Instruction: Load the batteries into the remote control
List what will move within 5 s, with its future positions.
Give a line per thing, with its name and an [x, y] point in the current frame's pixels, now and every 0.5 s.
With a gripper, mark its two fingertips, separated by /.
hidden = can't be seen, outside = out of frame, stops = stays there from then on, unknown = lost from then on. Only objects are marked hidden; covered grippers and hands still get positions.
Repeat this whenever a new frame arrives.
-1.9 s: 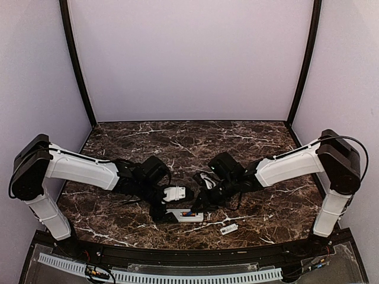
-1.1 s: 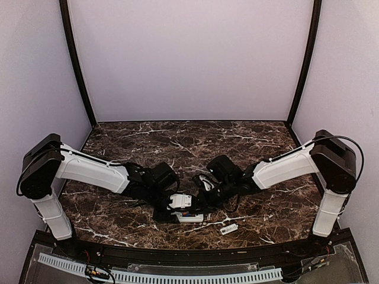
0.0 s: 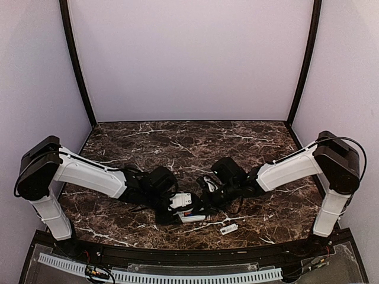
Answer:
robot's right gripper: [193, 213]/[194, 213] [196, 213]/[197, 214] [196, 213]/[199, 214] [197, 209]/[204, 210] [196, 211]/[204, 212] [199, 210]/[210, 211] [205, 212]/[211, 213] [203, 211]/[205, 212] stops

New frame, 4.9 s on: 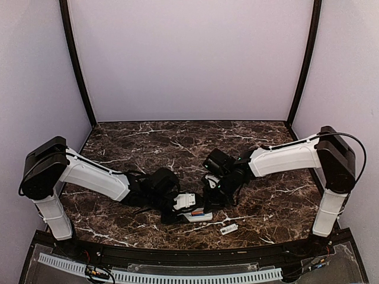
robot's left gripper: [188, 211]/[188, 223] [188, 211]/[188, 223] [188, 211]/[188, 223] [188, 211]/[188, 223] [188, 211]/[188, 223] [187, 208]/[188, 225] [185, 185]/[187, 206] [174, 171]/[180, 191] [173, 168]/[179, 187] [169, 161]/[177, 181] [170, 162]/[177, 182]
robot's right gripper: [205, 212]/[205, 212] [206, 212]/[207, 212] [202, 213]/[202, 213] [205, 212]/[205, 212] [204, 212]/[204, 212] [202, 213]/[202, 213] [197, 209]/[197, 209] [198, 214]/[198, 214] [197, 197]/[204, 196] [224, 219]/[224, 200] [233, 238]/[229, 221]

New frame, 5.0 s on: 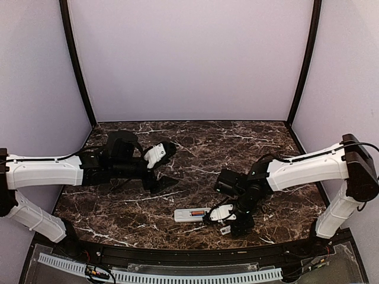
white battery cover: [229, 229] [229, 229] [229, 229] [229, 230] [222, 221] [209, 203] [199, 196] [193, 198] [189, 202] [190, 197] [193, 185]
robot's left gripper: [170, 162]/[177, 182] [170, 163]/[178, 183] [170, 164]/[178, 183] [170, 164]/[178, 184] [170, 164]/[178, 184] [169, 170]/[173, 188] [179, 188]/[175, 206] [186, 192]/[181, 206] [185, 197]/[185, 199] [186, 194]/[186, 194] [185, 182]/[185, 182]
robot's right gripper: [233, 238]/[229, 221] [232, 235]/[228, 221] [234, 233]/[231, 222] [232, 233]/[231, 228] [231, 230]/[230, 225] [214, 208]/[214, 203] [203, 200]/[203, 195] [196, 205]/[196, 200] [192, 207]/[192, 201] [191, 205]/[192, 190] [208, 149]/[222, 146]

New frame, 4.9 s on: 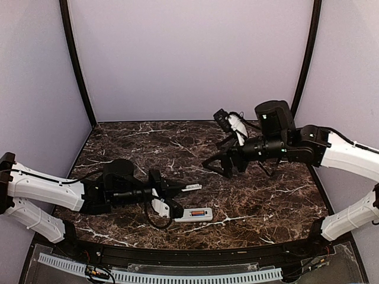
white remote control: [194, 215] [194, 215] [194, 215] [194, 215] [194, 215] [194, 215] [194, 215] [194, 215] [200, 217] [212, 217] [216, 217]
white battery cover: [192, 188] [194, 178] [193, 178] [193, 178] [195, 180] [203, 183] [212, 194] [214, 199] [227, 196] [231, 201] [224, 208]
blue battery: [198, 214] [198, 214] [198, 214] [198, 214] [198, 214] [198, 214] [198, 214] [198, 214] [205, 217] [217, 216] [220, 216]
robot's left gripper: [185, 186]/[185, 187] [186, 177]/[186, 178] [186, 178]/[186, 178] [186, 177]/[186, 178] [185, 175]/[185, 183] [183, 178]/[183, 198] [176, 202]/[174, 224] [180, 209]/[179, 229] [184, 215]/[184, 226] [200, 212]/[201, 224] [198, 212]/[198, 228]
robot's right gripper: [203, 164]/[217, 148] [201, 165]/[210, 172] [195, 176]/[198, 180] [195, 175]/[196, 177] [197, 174]/[197, 175] [206, 177]/[207, 177] [216, 191]/[216, 191] [217, 195]/[217, 195] [230, 192]/[230, 192] [236, 199]/[237, 199] [228, 205]/[228, 206]

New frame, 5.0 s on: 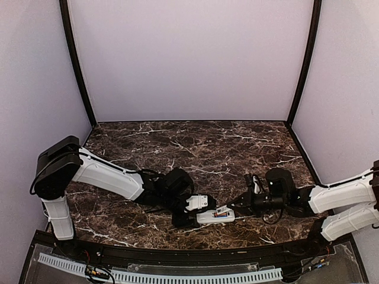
robot's left gripper: [198, 212]/[198, 228] [199, 215]/[199, 227] [199, 215]/[199, 227] [201, 216]/[200, 232] [202, 216]/[202, 232] [200, 208]/[201, 224] [201, 209]/[202, 227] [202, 212]/[203, 226] [202, 212]/[203, 226] [207, 206]/[209, 223] [216, 208]/[218, 219]

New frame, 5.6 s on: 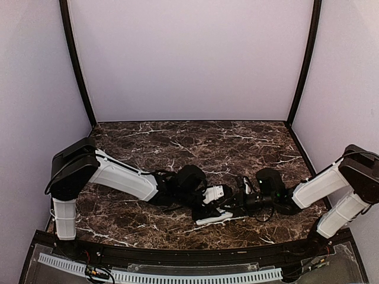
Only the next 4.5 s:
robot's right gripper: [221, 207]/[221, 207] [221, 207]/[221, 208] [224, 206]/[227, 208] [228, 205]/[229, 206] [226, 205]/[227, 206] [224, 205]/[225, 206] [227, 206]/[229, 207] stops

